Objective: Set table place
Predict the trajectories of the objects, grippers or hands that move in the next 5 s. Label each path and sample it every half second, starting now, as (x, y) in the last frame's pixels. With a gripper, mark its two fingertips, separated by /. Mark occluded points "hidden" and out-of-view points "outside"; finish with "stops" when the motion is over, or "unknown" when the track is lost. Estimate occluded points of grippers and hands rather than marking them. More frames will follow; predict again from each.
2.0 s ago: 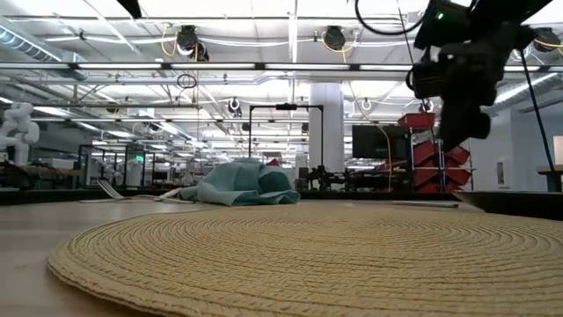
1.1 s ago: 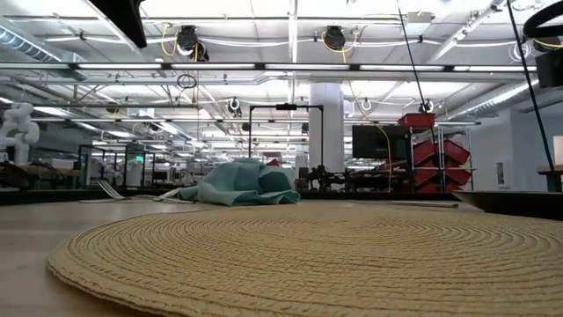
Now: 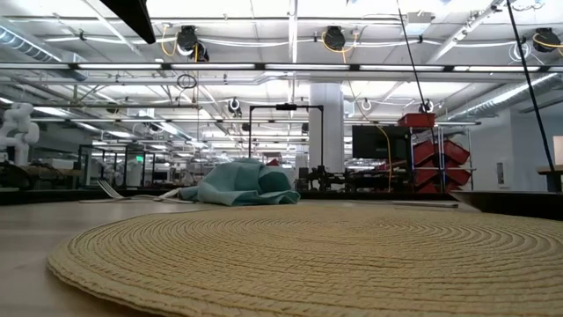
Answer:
dark floral plate: (542, 204) (542, 204) (542, 204) (534, 192) (526, 180) (508, 166) (434, 151) (356, 153) (357, 172) (359, 191) (360, 210)
round woven placemat: (343, 262) (343, 262) (343, 262) (343, 262) (343, 262) (343, 262) (343, 262) (304, 265) stops
robot's left gripper: (153, 44)/(153, 44) (155, 43)/(155, 43) (160, 40)/(160, 40) (160, 40)/(160, 40) (159, 40)/(159, 40) (160, 40)/(160, 40) (160, 40)/(160, 40) (163, 45)/(163, 45) (163, 45)/(163, 45) (169, 45)/(169, 44) (184, 45)/(184, 45)
robot's right gripper: outside outside outside outside outside (543, 160)/(543, 160) (485, 149)/(485, 149) (435, 163)/(435, 163) (510, 244)/(475, 222) (474, 175)/(430, 147) (488, 43)/(445, 47)

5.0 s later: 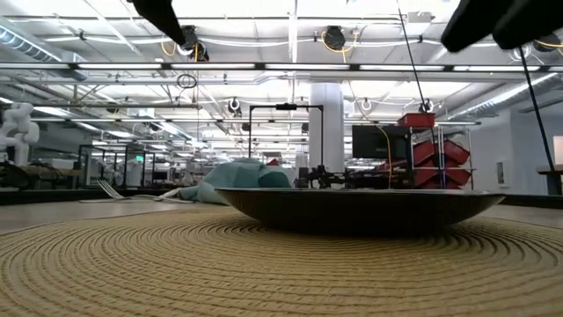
orange textured cup: hidden hidden hidden hidden hidden hidden hidden (77, 99) (250, 86) (305, 134) (300, 157)
robot's left gripper: (184, 45)/(184, 45) (168, 53)/(168, 52) outside outside outside outside outside (95, 97)/(95, 97) (249, 88)/(249, 88) (300, 129)/(300, 129) (296, 149)/(296, 149)
robot's right gripper: (488, 43)/(445, 47) (495, 26)/(456, 39) (488, 30)/(451, 41) (478, 29)/(444, 39) (470, 29)/(438, 39) (468, 20)/(435, 33) (465, 11)/(433, 28) (482, 11)/(447, 30) outside outside/(534, 163) (526, 162)/(499, 156)

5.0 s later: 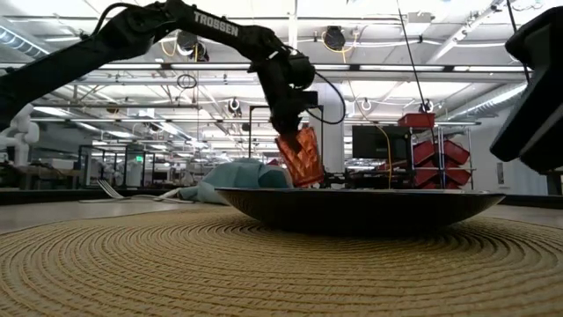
orange textured cup: (300, 157) (304, 158) (306, 164) (309, 171) stops
robot's left gripper: (296, 149)/(296, 149) (304, 147)/(304, 147) (307, 158)/(307, 158) (311, 162)/(311, 162) (310, 160)/(310, 160) (298, 120)/(298, 119) (264, 99)/(261, 90) (260, 123)/(260, 115) (251, 112)/(253, 91) (224, 125)/(225, 101) (225, 162)/(232, 136)
robot's right gripper: (526, 162)/(499, 156) (499, 152)/(480, 146) (493, 147)/(475, 142) (497, 149)/(478, 142) (496, 149)/(478, 143) (491, 153)/(475, 145) (492, 149)/(481, 140) outside/(561, 130) (529, 66)/(535, 82) (502, 122)/(514, 151) (480, 168)/(493, 186)

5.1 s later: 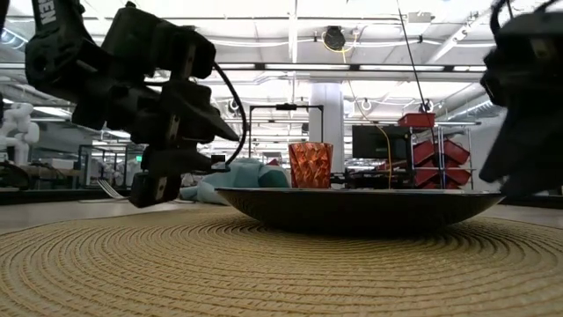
dark floral plate: (360, 210) (358, 210) (345, 209) (318, 209) (322, 209) (322, 210) (319, 210) (321, 208) (329, 204) (330, 199) (303, 188)
round woven placemat: (301, 265) (298, 264) (285, 259) (282, 264) (281, 264) (281, 264) (281, 264) stops
robot's left gripper: (224, 166)/(231, 140) (232, 179)/(240, 153) (239, 177)/(247, 149) (206, 189)/(211, 175) (206, 181)/(211, 167) (201, 172)/(205, 157) (190, 188)/(198, 167) (192, 190)/(202, 165) (200, 186)/(205, 174) (222, 185)/(223, 181) (218, 173)/(218, 172)
robot's right gripper: (489, 182)/(503, 199) (454, 176)/(467, 197) (452, 176)/(462, 194) (455, 177)/(463, 193) (447, 181)/(455, 196) (425, 200)/(433, 215) (423, 198)/(430, 214) (411, 192)/(419, 208) (404, 192)/(412, 208) (394, 181)/(395, 185) (386, 173)/(387, 176)

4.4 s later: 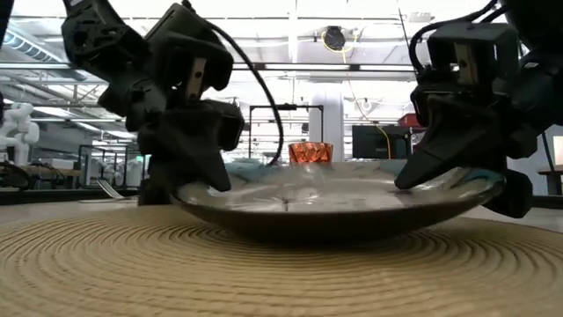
dark floral plate: (335, 201) (309, 190) (282, 180) (259, 174) (245, 173) (229, 186) (213, 199) (201, 205) (188, 211) (182, 215) (181, 219)
round woven placemat: (278, 264) (277, 264) (276, 264) (273, 264) (273, 264) (272, 264) (270, 264) (268, 265) stops
robot's left gripper: (217, 197)/(220, 187) (217, 177)/(217, 177) (203, 152)/(203, 151) (168, 149)/(168, 149) (148, 144)/(148, 144) (132, 154)/(132, 152) (138, 163)/(138, 159) (137, 171)/(136, 166) (133, 193)/(130, 169) (136, 192)/(133, 168) (140, 202)/(136, 188)
robot's right gripper: (397, 187)/(401, 197) (389, 176)/(390, 179) (360, 152)/(361, 155) (347, 133)/(348, 136) (349, 124)/(350, 128) (348, 154)/(349, 158) (359, 162)/(361, 171) (360, 153)/(363, 169) (370, 149)/(376, 181) (369, 130)/(374, 162) (364, 101)/(368, 132)

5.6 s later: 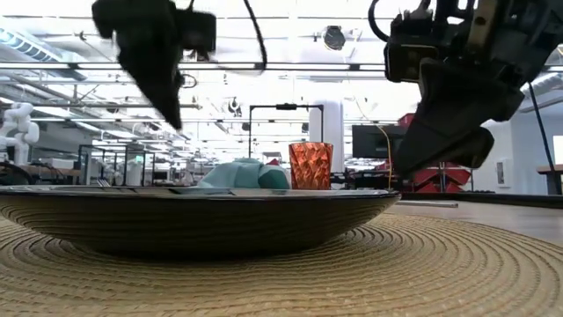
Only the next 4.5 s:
dark floral plate: (180, 220) (180, 220) (180, 220) (242, 215) (304, 210) (355, 206) (359, 208) (362, 210) (358, 210) (354, 210)
round woven placemat: (264, 265) (264, 265) (264, 265) (296, 255) (328, 244) (355, 237) (359, 245) (358, 254) (354, 256) (351, 257)
robot's left gripper: (177, 127)/(174, 121) (164, 87)/(164, 86) (162, 84)/(162, 84) (155, 84)/(155, 84) (149, 81)/(149, 81) (141, 77)/(141, 77) stops
robot's right gripper: (399, 166)/(399, 170) (442, 185)/(442, 185) (445, 220)/(445, 220) (456, 253)/(456, 253) (430, 240)/(430, 240) (447, 228)/(447, 228) (509, 242)/(509, 242) (546, 248)/(546, 248) (481, 198)/(481, 198) (429, 121)/(427, 126)

